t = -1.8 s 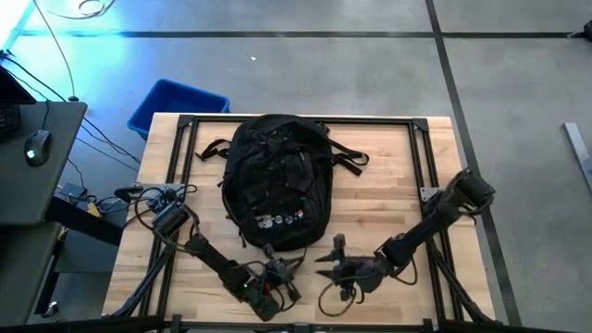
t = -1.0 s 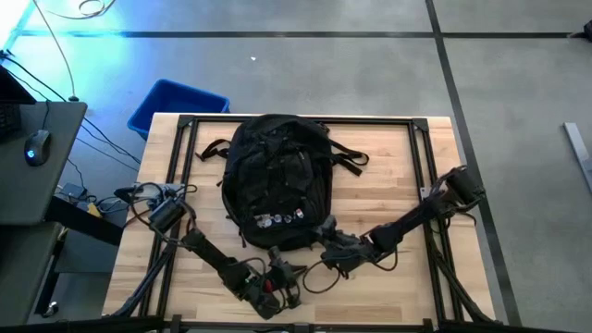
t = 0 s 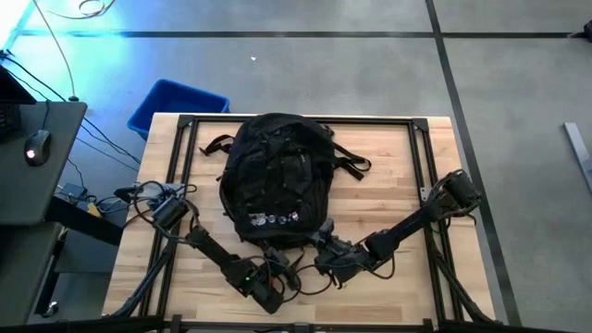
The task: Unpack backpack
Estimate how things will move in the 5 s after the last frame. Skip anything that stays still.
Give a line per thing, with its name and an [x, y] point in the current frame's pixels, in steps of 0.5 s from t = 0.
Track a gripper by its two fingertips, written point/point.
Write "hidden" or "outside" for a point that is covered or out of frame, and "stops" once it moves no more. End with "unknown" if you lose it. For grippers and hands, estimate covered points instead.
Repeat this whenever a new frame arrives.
black backpack with pins: [277, 180] [282, 179] [284, 183] [284, 183] [285, 183] [287, 181] [291, 184] [294, 183] [299, 181] stops
robot's left gripper: [297, 240]/[305, 251] [304, 235]/[311, 244] [300, 258]/[306, 268] [305, 243]/[311, 252] [292, 249]/[292, 249] [256, 234]/[256, 234] [263, 259]/[263, 260] [282, 242]/[289, 251] [293, 242]/[298, 251] [287, 237]/[288, 237] [263, 232]/[263, 232]
robot's right gripper: [304, 239]/[304, 238] [305, 239]/[305, 239] [307, 241]/[307, 241] [307, 240]/[307, 240] [310, 243]/[310, 243] [316, 241]/[316, 241] [321, 241]/[321, 241] [320, 242]/[320, 242] stops

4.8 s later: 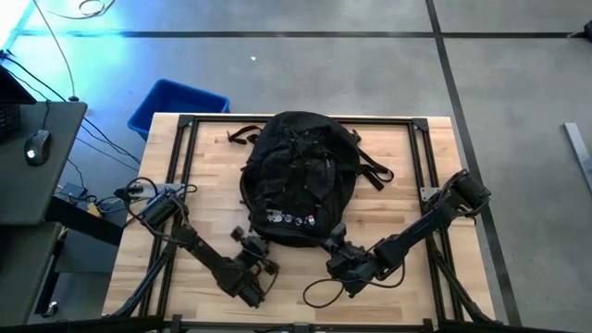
black backpack with pins: [299, 179] [302, 184] [304, 190] [304, 198] [310, 204] [319, 216] [321, 222] [320, 216] [323, 214] [327, 211] [328, 209]
robot's left gripper: [270, 232]/[270, 232] [274, 248]/[274, 248] [291, 269]/[291, 269] [300, 286]/[300, 286] [275, 245]/[275, 245] [251, 222]/[251, 222] [260, 258]/[260, 258] [275, 257]/[278, 265] [290, 252]/[293, 259] [299, 267]/[299, 267] [297, 270]/[297, 270]
robot's right gripper: [320, 244]/[320, 244] [333, 246]/[333, 246] [331, 265]/[327, 255] [304, 276]/[301, 266] [312, 274]/[312, 274] [323, 286]/[323, 285] [328, 284]/[328, 281] [321, 297]/[321, 287] [317, 302]/[316, 291] [305, 278]/[306, 269] [306, 281]/[308, 273]

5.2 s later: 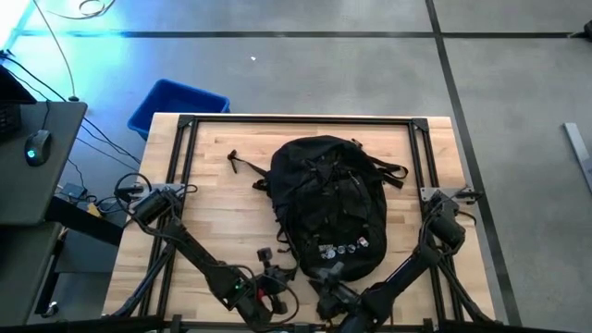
robot's left gripper: [296, 271]/[296, 271] [282, 263]/[282, 263] [292, 252]/[296, 261] [304, 239]/[308, 251] [307, 246]/[311, 258] [301, 244]/[302, 246] [283, 219]/[284, 220] [275, 214]/[275, 215] [268, 214]/[273, 221] [258, 223]/[262, 229] [279, 173]/[279, 173]
robot's right gripper: [308, 279]/[309, 268] [315, 262]/[317, 253] [319, 254]/[319, 253] [319, 259]/[319, 258] [319, 260]/[319, 259] [318, 262]/[319, 261] [319, 271]/[318, 270] [320, 273]/[320, 272] [308, 282]/[308, 274] [329, 270]/[331, 258] [332, 279]/[332, 271]

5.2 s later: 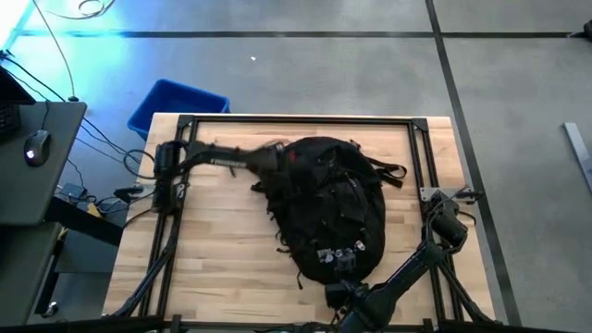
black backpack with pins: [327, 210] [314, 215] [276, 245] [268, 248] [250, 245] [248, 256] [248, 254] stops
robot's left gripper: [289, 169]/[289, 169] [259, 220]/[259, 220] [242, 269]/[242, 269] [239, 231]/[239, 231] [211, 247]/[211, 247] [197, 275]/[197, 275] [201, 264]/[201, 264] [194, 247]/[194, 247] [207, 267]/[207, 267] [219, 195]/[219, 195] [225, 177]/[225, 177]
robot's right gripper: [334, 276]/[334, 268] [359, 263]/[361, 257] [355, 247]/[360, 239] [339, 306]/[338, 297] [321, 231]/[322, 225] [329, 231]/[331, 224] [308, 267]/[307, 260] [300, 242]/[301, 235] [311, 243]/[311, 236] [353, 188]/[356, 182] [365, 173]/[365, 169]

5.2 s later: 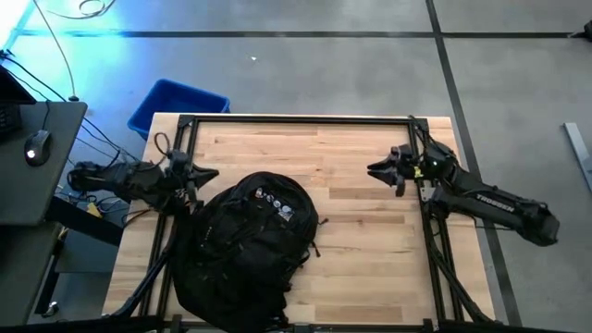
robot's left gripper: [220, 173]/[220, 173] [229, 181]/[229, 181] [233, 168]/[233, 168] [234, 170]/[234, 170] [230, 166]/[230, 166] [231, 166]/[231, 166] [231, 166]/[231, 166] [232, 170]/[232, 170] [234, 178]/[234, 178] stops
robot's right gripper: [366, 172]/[366, 168] [373, 178]/[372, 175] [376, 156]/[378, 154] [374, 161]/[376, 159] [372, 183]/[372, 180] [373, 194]/[372, 190] stops

